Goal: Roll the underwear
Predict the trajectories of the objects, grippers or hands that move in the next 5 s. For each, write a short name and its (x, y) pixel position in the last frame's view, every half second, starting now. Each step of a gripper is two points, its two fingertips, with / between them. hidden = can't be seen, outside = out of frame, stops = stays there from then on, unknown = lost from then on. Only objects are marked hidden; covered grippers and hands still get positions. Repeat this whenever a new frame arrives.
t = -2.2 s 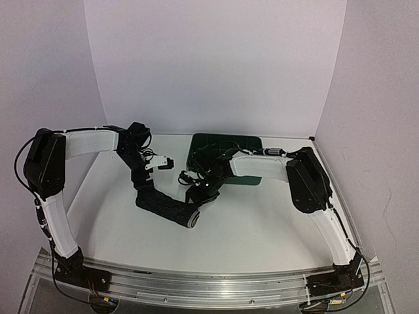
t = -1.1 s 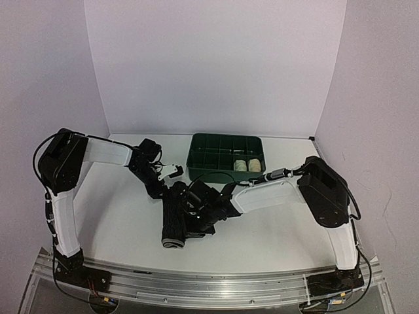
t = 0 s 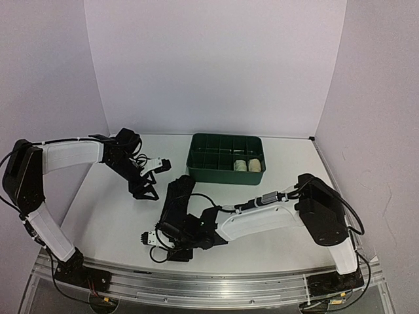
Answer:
black striped underwear: (174, 211) (174, 208) (174, 208) (173, 210) (172, 214) (172, 215) (168, 220) (165, 225) stops
robot's left gripper: (155, 183)/(157, 199) (153, 187)/(155, 202) (150, 185)/(153, 201) (147, 192)/(145, 208) (156, 225)/(146, 249) (163, 225)/(158, 239) (158, 239)/(158, 241) (160, 242)/(159, 243) (163, 221)/(160, 235) (164, 241)/(157, 259) (170, 244)/(165, 262)
robot's right gripper: (170, 255)/(171, 234) (166, 250)/(167, 228) (168, 239)/(171, 218) (165, 237)/(165, 236) (161, 238)/(162, 239) (161, 237)/(161, 237) (166, 232)/(174, 237) (182, 236)/(192, 225) (212, 211)/(228, 204) (215, 218)/(228, 209) (188, 256)/(196, 245)

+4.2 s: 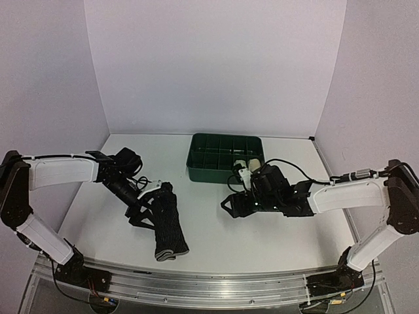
black striped underwear: (168, 223) (168, 224) (168, 225) (165, 226) (162, 228) (168, 217) (168, 217) (168, 217) (165, 194) (171, 196) (182, 216)
robot's left gripper: (163, 212)/(159, 229) (165, 240)/(159, 258) (169, 246)/(167, 256) (162, 245)/(162, 246) (155, 249)/(155, 250) (166, 225)/(166, 226) (167, 225)/(167, 225) (167, 224)/(167, 225) (148, 152)/(149, 155) (150, 185)/(152, 202) (161, 228)/(158, 245)
robot's right gripper: (222, 205)/(238, 199) (199, 235)/(209, 224) (187, 253)/(196, 243) (186, 245)/(195, 231) (189, 242)/(195, 226) (191, 258)/(195, 239) (177, 259)/(181, 240) (180, 244)/(180, 243) (162, 177)/(162, 177) (185, 184)/(186, 183) (204, 202)/(204, 201)

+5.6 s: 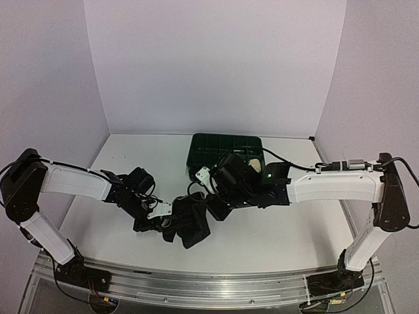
black striped underwear: (186, 220) (177, 186) (173, 208) (168, 229) (168, 238) (168, 238) (170, 235) (173, 231) (175, 233) stops
robot's left gripper: (162, 229)/(162, 230) (142, 149)/(142, 150) (124, 151)/(124, 152) (117, 250)/(116, 251) (119, 244)/(109, 261) (129, 213)/(127, 224) (132, 211)/(132, 220) (126, 235)/(123, 246) (127, 235)/(118, 252) (127, 241)/(119, 253) (127, 242)/(119, 253)
robot's right gripper: (206, 202)/(207, 202) (217, 167)/(217, 167) (208, 168)/(208, 168) (207, 262)/(207, 262) (216, 278)/(214, 261) (202, 237)/(205, 235) (213, 227)/(213, 227) (200, 196)/(202, 196) (160, 280)/(162, 260) (170, 289)/(170, 274) (172, 273)/(172, 272)

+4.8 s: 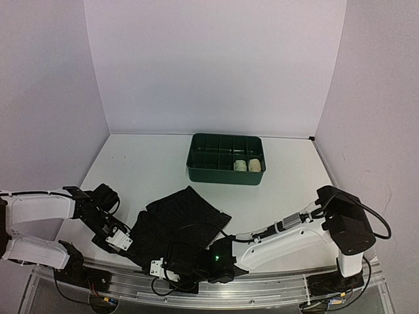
black striped underwear: (177, 232) (177, 232) (177, 232) (177, 232) (177, 229) (184, 219) (188, 212) (191, 210) (194, 210) stops
robot's left gripper: (127, 241)/(119, 253) (127, 242)/(119, 253) (124, 246)/(113, 256) (127, 248)/(119, 256) (125, 234)/(125, 234) (141, 198)/(141, 199) (166, 181)/(165, 181) (172, 183)/(172, 183) (174, 177)/(175, 183) (172, 161)/(175, 172) (164, 199)/(166, 205)
robot's right gripper: (170, 284)/(172, 271) (172, 272)/(173, 272) (172, 260)/(172, 260) (172, 260)/(173, 260) (179, 258)/(179, 258) (201, 226)/(202, 225) (226, 213)/(227, 213) (232, 213)/(232, 213) (230, 212)/(234, 210) (225, 200)/(232, 197) (219, 222)/(219, 222)

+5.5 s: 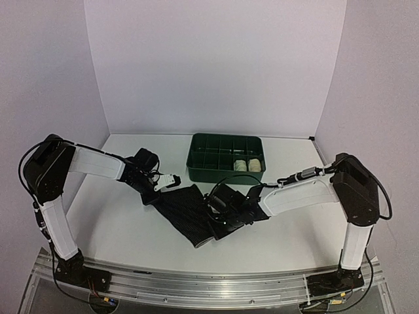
black striped underwear: (192, 215) (188, 215) (187, 215) (188, 215) (186, 218) (175, 227) (166, 234) (167, 229) (168, 225) stops
robot's left gripper: (158, 194)/(161, 202) (150, 185)/(148, 204) (154, 200)/(143, 215) (154, 201)/(146, 213) (150, 207)/(149, 208) (129, 215)/(128, 216) (134, 210)/(134, 211) (141, 210)/(141, 211) (146, 193)/(146, 202) (148, 175)/(150, 184) (142, 203)/(144, 211)
robot's right gripper: (213, 231)/(215, 231) (191, 247)/(198, 233) (195, 250)/(200, 238) (198, 248)/(198, 248) (203, 247)/(203, 247) (197, 258)/(197, 257) (203, 250)/(204, 250) (209, 241)/(209, 241) (207, 238)/(215, 237) (207, 237)/(213, 229) (199, 253)/(189, 228)

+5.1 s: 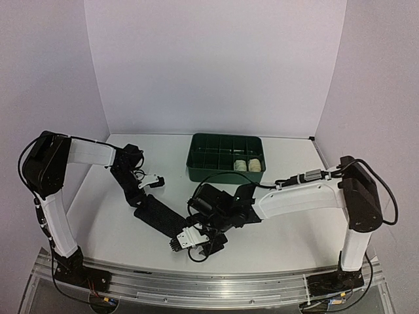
black striped underwear: (170, 222) (175, 217) (180, 212) (181, 218) (181, 227) (182, 227) (183, 227) (183, 228) (184, 230) (184, 227) (185, 225)
robot's left gripper: (143, 201)/(146, 209) (159, 188)/(162, 197) (169, 176)/(172, 189) (144, 173)/(140, 190) (161, 241)/(145, 263) (167, 238)/(158, 253) (166, 242)/(166, 243) (169, 249)/(168, 250) (169, 251)/(168, 252) (170, 245)/(169, 246) (174, 239)/(174, 240)
robot's right gripper: (200, 253)/(188, 231) (198, 248)/(191, 234) (191, 238)/(191, 237) (172, 254)/(173, 253) (167, 248)/(168, 248) (169, 246)/(170, 247) (169, 245)/(172, 246) (177, 240)/(187, 240) (186, 248)/(193, 236) (173, 250)/(179, 234) (181, 252)/(187, 236)

